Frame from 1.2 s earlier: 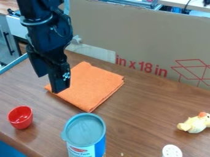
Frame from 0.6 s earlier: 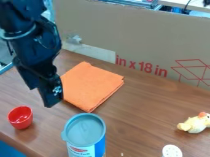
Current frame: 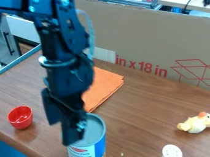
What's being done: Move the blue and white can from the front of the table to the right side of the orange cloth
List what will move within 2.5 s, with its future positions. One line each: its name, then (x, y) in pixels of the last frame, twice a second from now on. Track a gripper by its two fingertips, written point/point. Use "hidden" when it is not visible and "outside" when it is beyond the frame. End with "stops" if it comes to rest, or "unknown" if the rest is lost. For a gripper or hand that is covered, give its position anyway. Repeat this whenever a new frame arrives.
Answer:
blue and white can: (85, 141) (85, 141) (87, 141) (98, 137) (129, 118) (139, 98)
black robot gripper: (52, 124)/(67, 145) (52, 147)/(73, 156) (43, 156)/(65, 156) (64, 152)/(84, 156) (101, 126)/(119, 142) (111, 107)/(129, 119)

